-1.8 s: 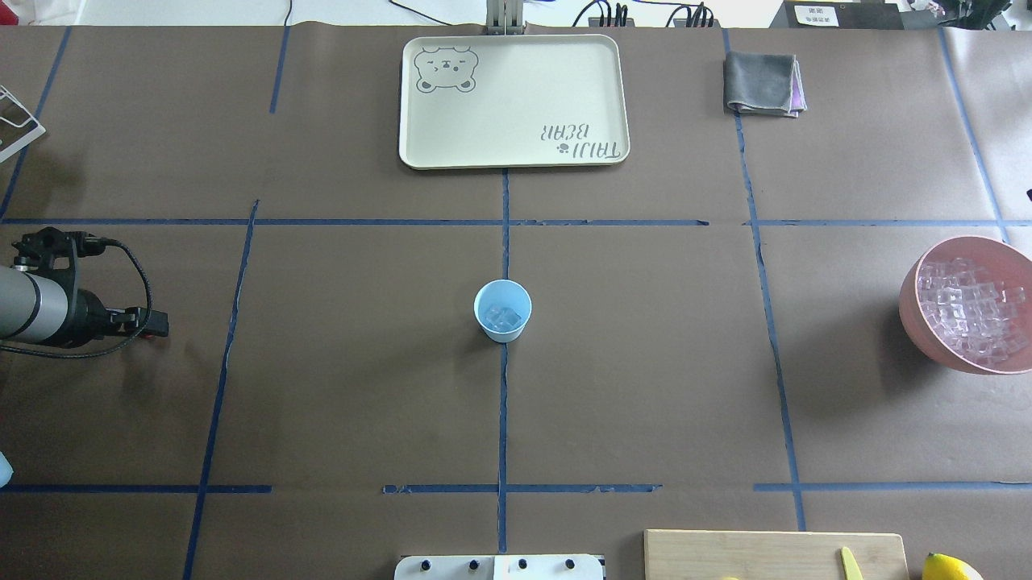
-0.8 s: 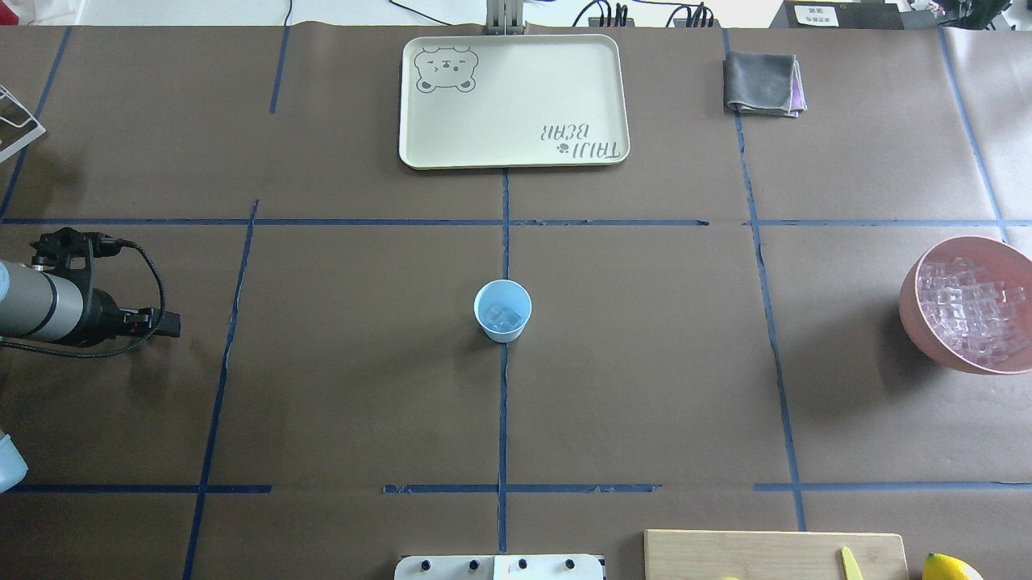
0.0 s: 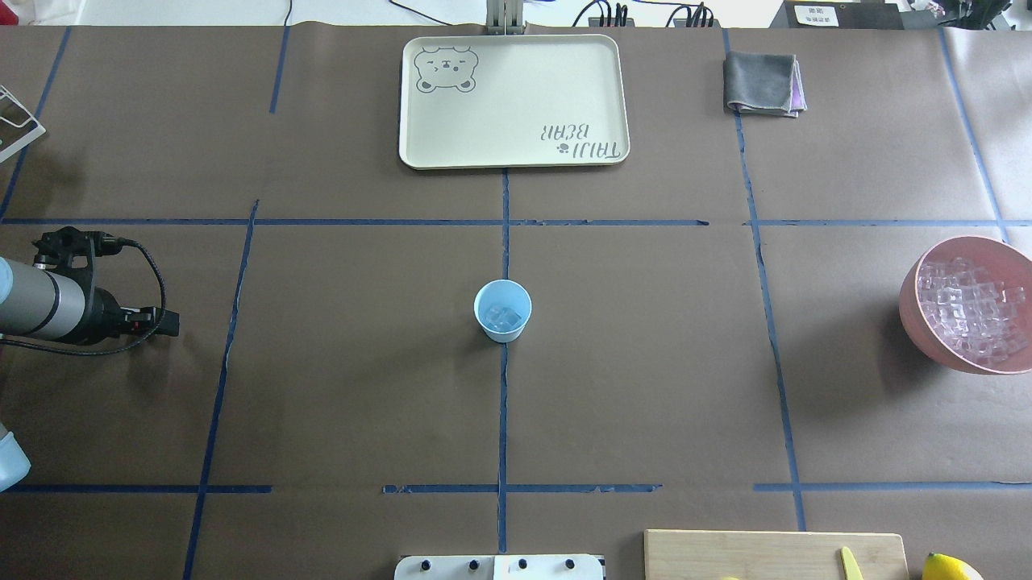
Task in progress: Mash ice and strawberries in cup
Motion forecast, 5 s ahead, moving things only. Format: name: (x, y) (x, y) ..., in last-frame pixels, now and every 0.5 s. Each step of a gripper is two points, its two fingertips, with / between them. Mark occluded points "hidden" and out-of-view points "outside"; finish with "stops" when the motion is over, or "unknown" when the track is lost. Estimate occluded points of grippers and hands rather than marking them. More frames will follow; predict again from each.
red strawberry: hidden hidden hidden (232, 266) (312, 268) (397, 271) (481, 274) (497, 287) (505, 301) (511, 314) (511, 314)
robot's left gripper: (121, 331)/(178, 330) (130, 329)/(166, 328) (143, 316)/(163, 315) (217, 271)/(240, 267) (354, 244)/(376, 236) (455, 246)/(475, 236) (480, 281)/(501, 272) (486, 297)/(507, 289) (482, 304)/(514, 291) (466, 309)/(528, 285) (386, 284)/(450, 269)

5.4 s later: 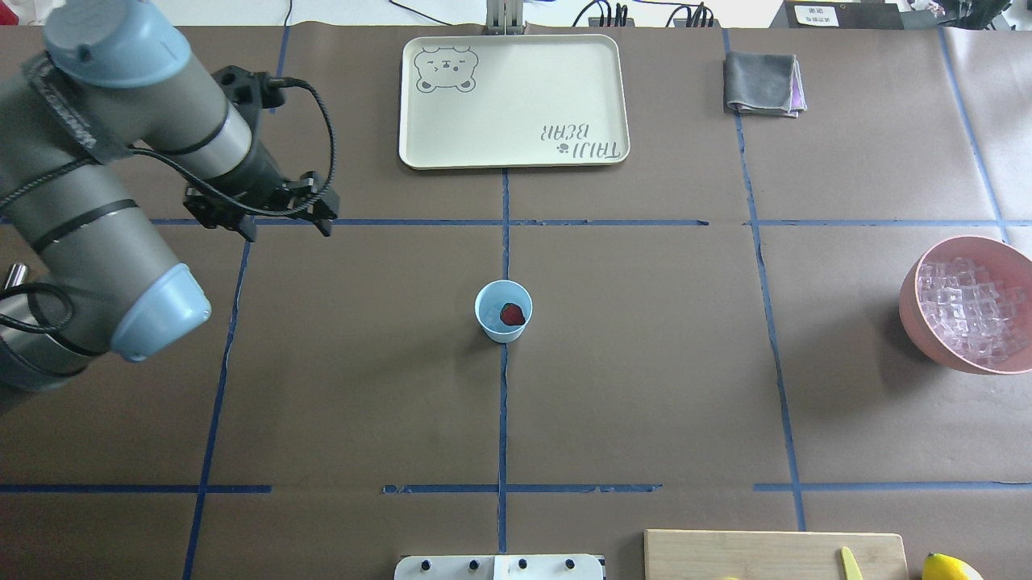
robot's left gripper: (256, 237)/(324, 233) (72, 221)/(139, 231) outside/(53, 271) outside/(36, 291) outside/(41, 289) outside/(45, 284) outside/(33, 293) stops

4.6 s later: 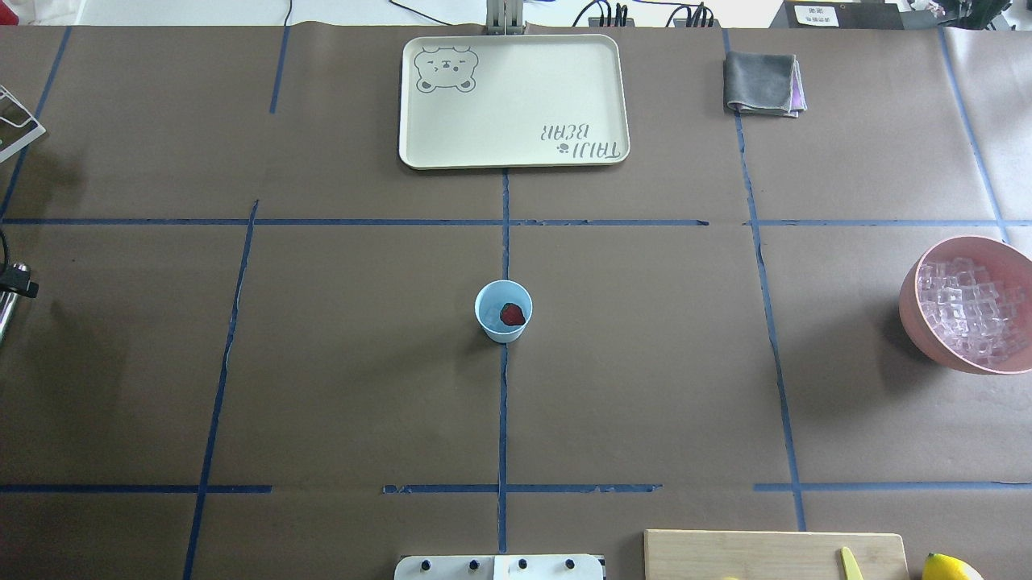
steel muddler with black tip: (7, 306) (7, 306) (7, 306) (7, 306) (13, 291) (29, 253) (45, 216) (114, 159) (210, 142) (311, 158) (374, 190)
robot's left gripper: outside/(36, 293) outside/(36, 293) outside/(35, 295) outside/(34, 296) (6, 297)/(24, 297) (30, 270)/(47, 271) (51, 196)/(70, 200) (114, 104)/(136, 112) (219, 85)/(241, 92) (291, 111)/(310, 120) (368, 144)/(388, 155)

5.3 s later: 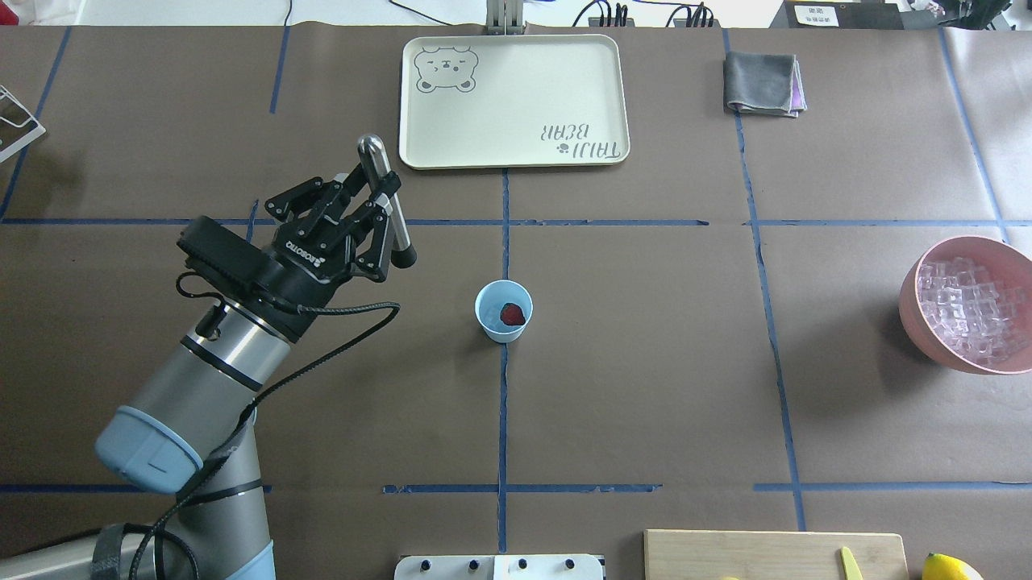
steel muddler with black tip: (387, 203) (421, 223) (455, 243) (489, 263) (492, 269) (494, 274) (495, 279) (495, 280) (497, 270) (480, 226) (434, 180)
robot's left gripper: (377, 167)/(398, 178) (424, 211)/(446, 223) (467, 207)/(489, 218) (482, 219)/(503, 230) (496, 226)/(516, 236) (492, 232)/(511, 243) (488, 238)/(507, 248) (487, 240)/(506, 249) (488, 227)/(507, 237) (467, 189)/(488, 199) (424, 134)/(443, 143)

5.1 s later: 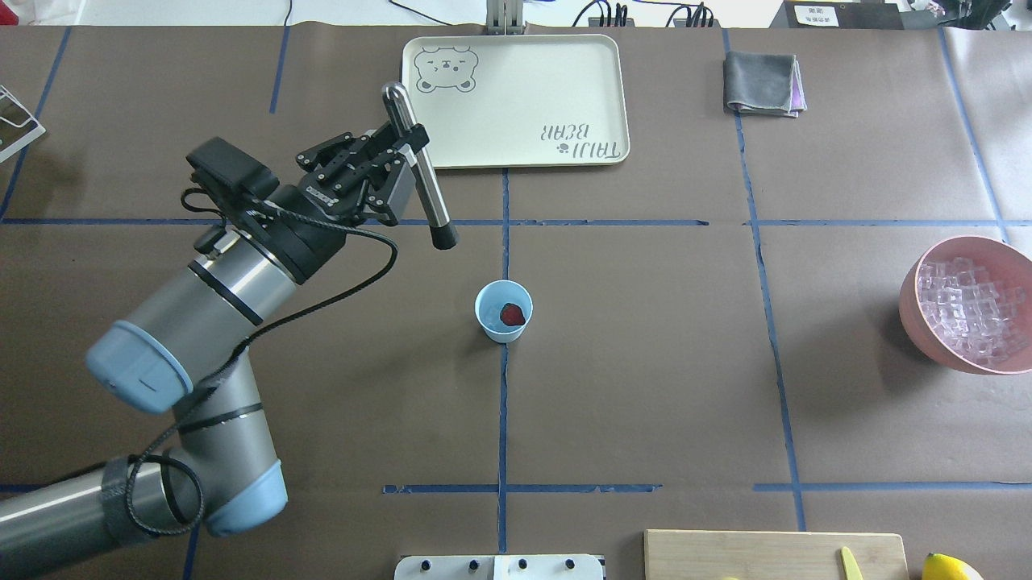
steel muddler with black tip: (421, 168) (317, 168) (218, 187) (128, 243) (52, 287) (14, 300) (3, 282) (4, 284) (6, 287) stops
robot's left gripper: (405, 124)/(422, 132) (307, 103)/(320, 104) (212, 148)/(225, 142) (130, 203)/(143, 196) (65, 251)/(79, 250) (28, 264)/(43, 264) (2, 279)/(18, 280) outside/(10, 277) outside/(9, 275) outside/(13, 272) outside/(20, 268)

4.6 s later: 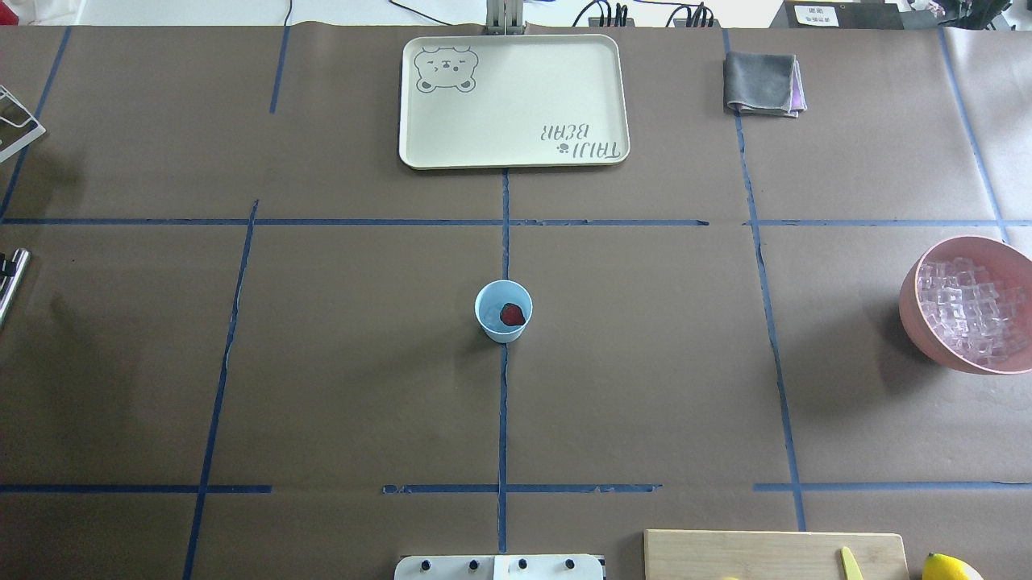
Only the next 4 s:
robot's left gripper: outside/(15, 271) outside/(22, 266) outside outside outside outside stops

